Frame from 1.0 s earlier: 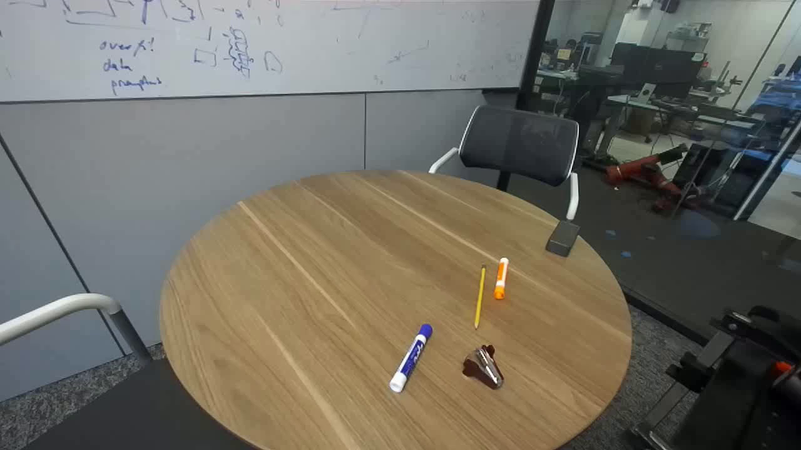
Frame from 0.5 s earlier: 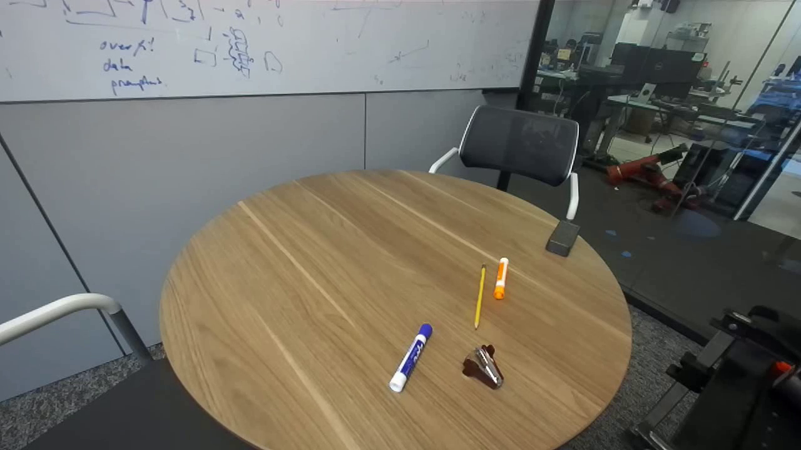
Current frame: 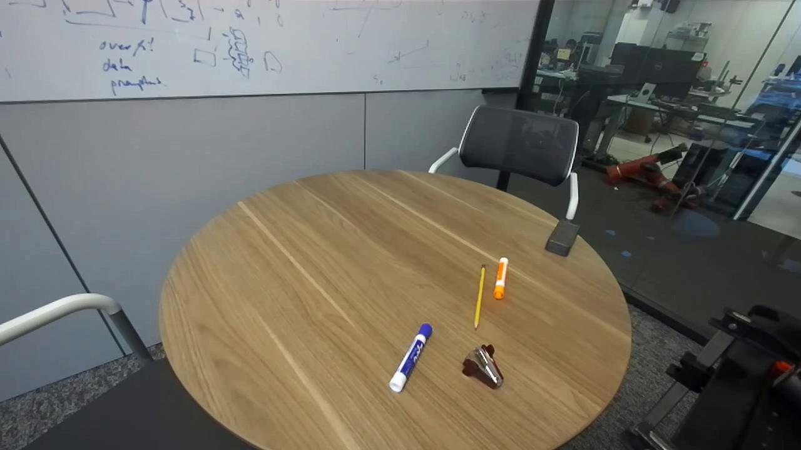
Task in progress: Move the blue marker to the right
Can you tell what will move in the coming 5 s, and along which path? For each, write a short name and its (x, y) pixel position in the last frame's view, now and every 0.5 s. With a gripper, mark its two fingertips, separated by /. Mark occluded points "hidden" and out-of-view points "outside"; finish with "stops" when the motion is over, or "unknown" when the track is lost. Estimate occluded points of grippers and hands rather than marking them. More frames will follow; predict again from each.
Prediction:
blue marker: (411, 357) (411, 357) (411, 357) (411, 357) (411, 357) (408, 357) (405, 356) (406, 332) (417, 211) (536, 205) (576, 269)
gripper: outside (776, 174)/(727, 184) (584, 232)/(511, 237) (477, 281)/(413, 284) (433, 316)/(377, 321) (441, 332)/(388, 337) (428, 334)/(396, 336) (411, 311)/(397, 312) (426, 199)/(414, 197) (542, 187)/(531, 185) (590, 265)/(579, 264)

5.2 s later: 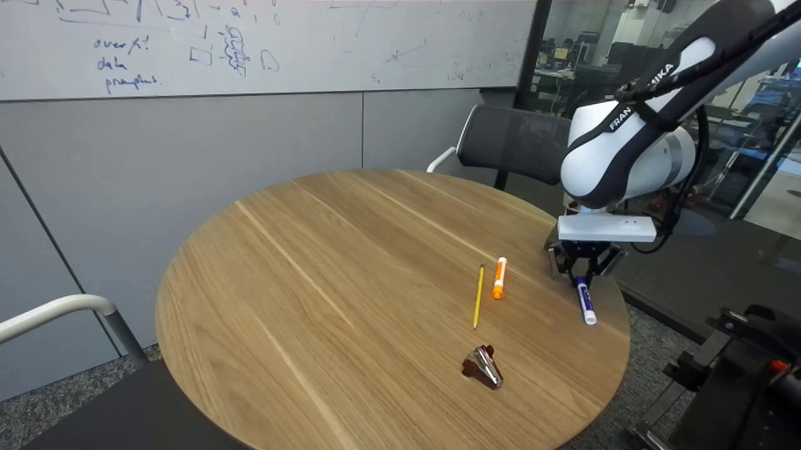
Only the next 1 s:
gripper: (587, 288)/(576, 288) (592, 287)/(574, 287) (606, 249)/(560, 252)

